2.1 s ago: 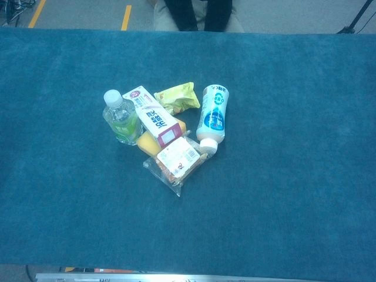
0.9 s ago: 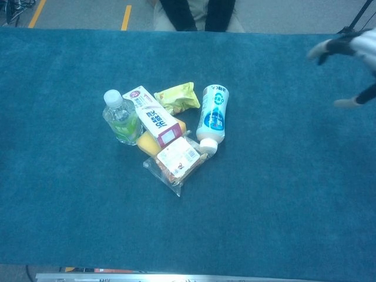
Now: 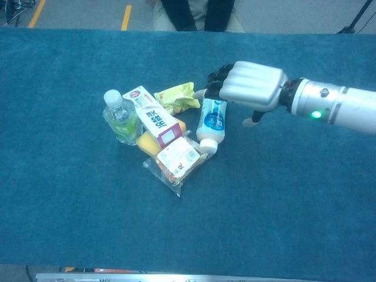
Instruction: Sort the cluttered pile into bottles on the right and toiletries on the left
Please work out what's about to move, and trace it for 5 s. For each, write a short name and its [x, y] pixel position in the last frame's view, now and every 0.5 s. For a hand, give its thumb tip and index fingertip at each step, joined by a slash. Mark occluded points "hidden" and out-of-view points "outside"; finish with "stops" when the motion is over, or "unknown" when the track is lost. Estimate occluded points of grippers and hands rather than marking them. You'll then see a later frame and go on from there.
white bottle with blue label: [213, 116] [214, 115] [214, 114] [228, 106] [256, 92] [270, 90] [276, 93] stops
yellow-green snack packet: [177, 98] [178, 98] [179, 98] [194, 98] [225, 86] [241, 82] stops
right robot hand: [244, 123]/[194, 96] [235, 126]/[191, 104] [230, 128]/[194, 110] [239, 121]/[208, 98] [265, 107]/[238, 80] [279, 105]/[253, 77] [277, 108]/[249, 77] [276, 98]/[242, 64] [261, 77]/[236, 38] [253, 83]/[229, 47] [248, 88]/[226, 56]

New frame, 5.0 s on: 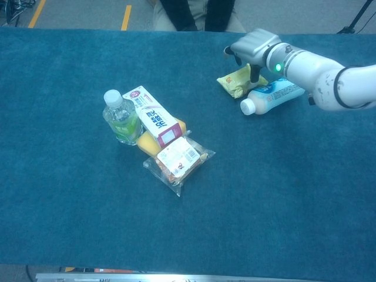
yellow-green snack packet: [242, 81] [240, 81] [233, 73] [215, 77] [207, 106] [223, 138] [223, 169] [221, 180] stops
right robot hand: [248, 88]/[225, 55] [242, 93]/[231, 71] [233, 84]/[226, 61] [216, 89]/[208, 64] [211, 117]/[198, 95] [229, 149]/[211, 129] [231, 176]/[203, 155] [226, 173]/[177, 145] [233, 133]/[191, 93] [258, 96]/[223, 49] [241, 94]/[206, 45]

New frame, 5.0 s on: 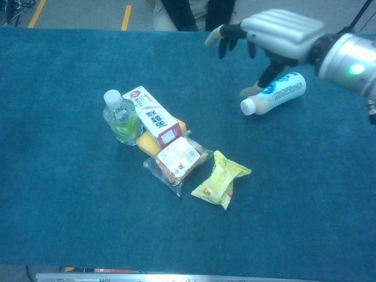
clear water bottle with green label: [122, 119] [122, 119] [122, 119] [122, 119] [122, 119] [121, 118] [121, 118] [121, 114] [131, 90] [168, 53] [234, 68]
white and pink toothpaste box: [153, 116] [153, 116] [153, 116] [153, 116] [153, 116] [153, 116] [153, 116] [155, 116] [160, 110] stops
right robot hand: [241, 94]/[206, 45] [184, 118]/[147, 75] [148, 119]/[114, 72] [129, 127]/[98, 82] [122, 130]/[99, 100] [115, 127]/[102, 105] [114, 127]/[103, 105] [114, 123]/[103, 100] [124, 98]/[114, 73] [163, 60]/[153, 34] [232, 78]/[220, 48]

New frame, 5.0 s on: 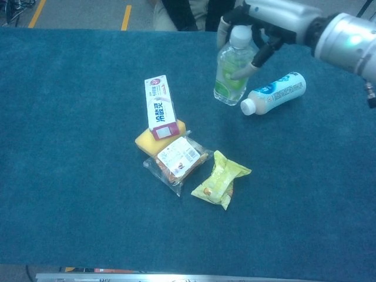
clear water bottle with green label: [234, 68] [274, 95] [283, 111] [279, 112] stops
right robot hand: [232, 78]/[220, 48] [272, 103]/[260, 78] [283, 116]/[268, 91] [288, 101]/[263, 68] [300, 77]/[277, 37] [322, 45]/[303, 4] [324, 42]/[305, 0] [318, 39]/[299, 0] [321, 35]/[304, 0] [328, 34]/[311, 0] [332, 34]/[315, 0]
left robot hand: outside outside outside outside outside [40, 108]/[67, 79] [77, 116]/[112, 89] [112, 125]/[153, 99] [133, 129]/[175, 108] [141, 133]/[181, 114] [143, 133]/[180, 117]

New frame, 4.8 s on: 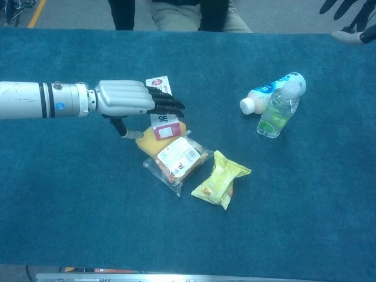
white and pink toothpaste box: [163, 108] [160, 106] [161, 107] [159, 107] [146, 100] [99, 93] [68, 98] [70, 105] stops
right robot hand: [331, 34]/[314, 0] [332, 33]/[315, 0] [332, 33]/[316, 0] [333, 32]/[317, 0] [331, 30]/[314, 0] [322, 32]/[306, 0] [319, 34]/[302, 0] [323, 33]/[306, 0] [323, 35]/[306, 0] [326, 36]/[309, 0] [332, 34]/[315, 0]
left robot hand: [143, 135]/[183, 116] [143, 132]/[176, 118] [145, 133]/[175, 122] [144, 133]/[172, 123] [130, 124]/[158, 112] [84, 115]/[110, 102] [55, 120]/[81, 107] [59, 114]/[93, 93] [87, 117]/[122, 96] [125, 136]/[162, 116] [142, 137]/[178, 121]

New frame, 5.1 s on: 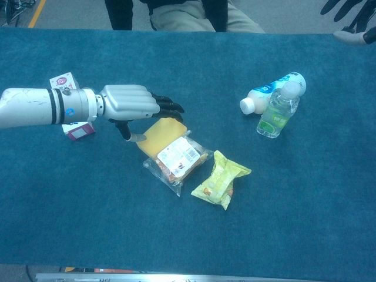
yellow sponge: [162, 136] [161, 136] [162, 136] [162, 136] [160, 137] [162, 139] [155, 139] [143, 130] [117, 112] [90, 94] [77, 87]
right robot hand: [333, 34]/[316, 0] [333, 34]/[316, 0] [334, 33]/[317, 0] [337, 33]/[320, 0] [338, 32]/[322, 0] [341, 31]/[325, 0] [340, 31]/[324, 0] [339, 29]/[323, 0] [339, 28]/[322, 0] [336, 28]/[319, 0] [335, 29]/[318, 0]
left robot hand: [146, 137]/[182, 122] [143, 139]/[180, 122] [134, 145]/[174, 124] [141, 149]/[182, 128] [140, 151]/[183, 129] [148, 152]/[180, 136] [145, 146]/[172, 133] [134, 137]/[154, 128] [108, 120]/[127, 110] [83, 102]/[103, 91] [70, 96]/[92, 84]

